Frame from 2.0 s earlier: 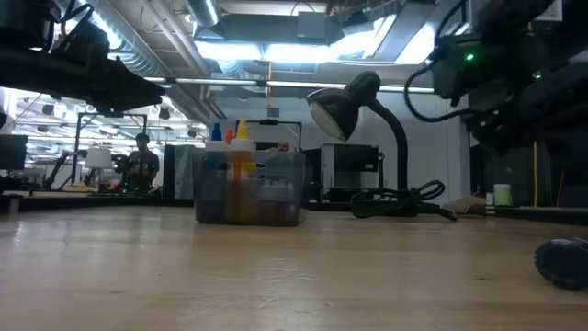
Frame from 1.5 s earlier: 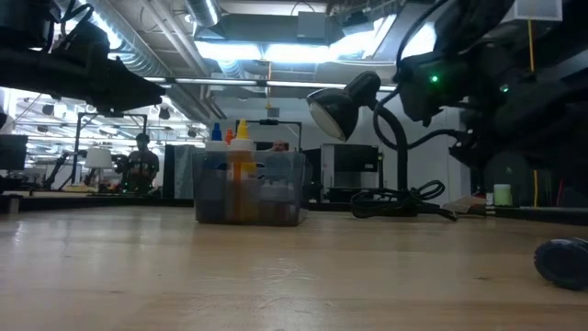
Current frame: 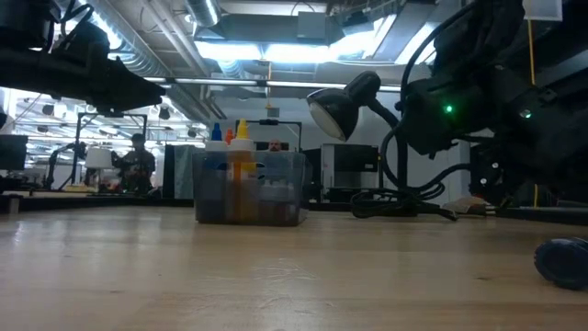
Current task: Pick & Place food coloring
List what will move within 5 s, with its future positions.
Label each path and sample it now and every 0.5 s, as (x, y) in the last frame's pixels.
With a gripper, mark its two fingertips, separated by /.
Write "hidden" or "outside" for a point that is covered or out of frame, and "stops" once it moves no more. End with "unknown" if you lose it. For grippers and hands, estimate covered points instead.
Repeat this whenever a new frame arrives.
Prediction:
small dark food coloring bottle: hidden hidden hidden hidden hidden hidden hidden (275, 130) (266, 157) (268, 171) (268, 183)
robot's right gripper: outside outside outside outside outside (515, 161)/(516, 164) (311, 85)/(315, 89) (274, 125)/(278, 127) (263, 151)/(267, 152) (269, 160)/(272, 160) (271, 169)/(273, 170)

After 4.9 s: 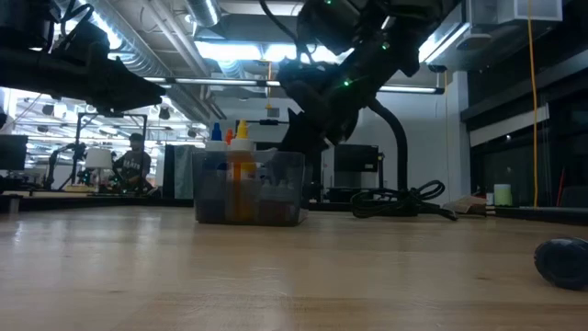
small dark food coloring bottle: (268, 182) (269, 185) (269, 186) (270, 186) (270, 187) (269, 190) (268, 190) (268, 190) (268, 190) (268, 193) (268, 198)
robot's right gripper: (271, 169)/(273, 169) (273, 171)/(275, 172) (277, 176)/(279, 176) (279, 178)/(281, 178) (279, 179)/(281, 179) (278, 175)/(280, 175) (270, 151)/(273, 151) (272, 150)/(275, 150) (261, 169)/(264, 169) (256, 174)/(259, 174) (252, 190)/(255, 190)

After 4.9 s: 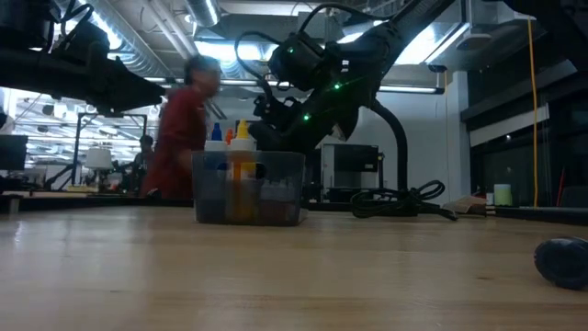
robot's right gripper: (253, 190)/(256, 190) (248, 186)/(259, 187) (257, 118)/(268, 124) (305, 68)/(325, 87) (446, 45)/(486, 55) (467, 87)/(538, 80) (502, 182)/(584, 177) (547, 231)/outside (525, 249)/outside (502, 271)/outside (485, 269)/(582, 288)

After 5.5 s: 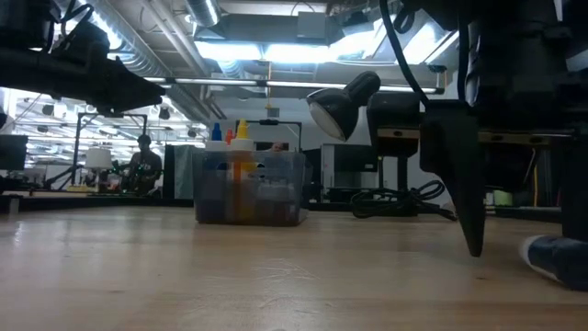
dark blue bottle with white cap: (561, 261) (560, 259) (560, 259) (560, 259) (560, 259) (560, 259) (560, 259) (567, 260) (561, 253) (461, 202) (334, 136)
robot's right gripper: (464, 261)/(553, 282) (455, 260)/(537, 282) (453, 260)/(535, 282) (471, 268)/(548, 290) (478, 291)/(555, 312) (489, 293)/(568, 313) (509, 294)/outside (517, 307)/outside (545, 312)/(563, 315) (435, 212)/(442, 214) (304, 124)/(309, 126)

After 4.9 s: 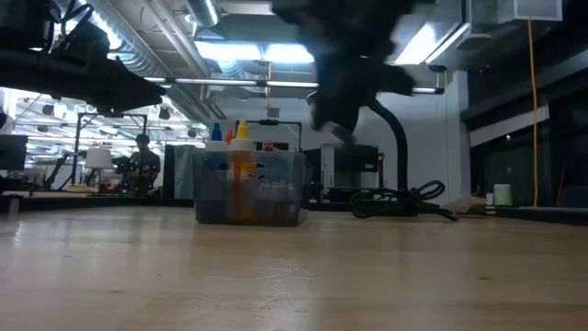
dark blue bottle with white cap: (340, 132) (308, 148) (276, 164) (268, 175) (266, 177) (267, 181) (268, 186) (271, 190) (273, 194) stops
robot's right gripper: (326, 138)/(331, 140) (263, 113)/(267, 115) (257, 148)/(260, 150) (256, 166)/(259, 167) (253, 160)/(255, 162) (251, 158)/(253, 159) (244, 173)/(246, 174) (244, 179)/(245, 179) (242, 178)/(248, 180) (251, 148)/(258, 153) (303, 88)/(308, 99)

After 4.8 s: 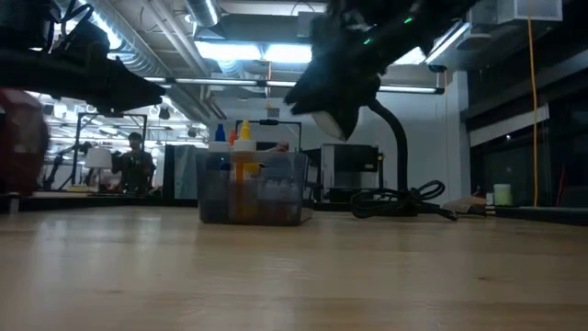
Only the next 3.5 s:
robot's right gripper: (280, 113)/(286, 121) (343, 80)/(346, 94) (437, 12)/(424, 31) (452, 42)/(442, 58) (467, 54)/(456, 69) (457, 95)/(453, 107) stops

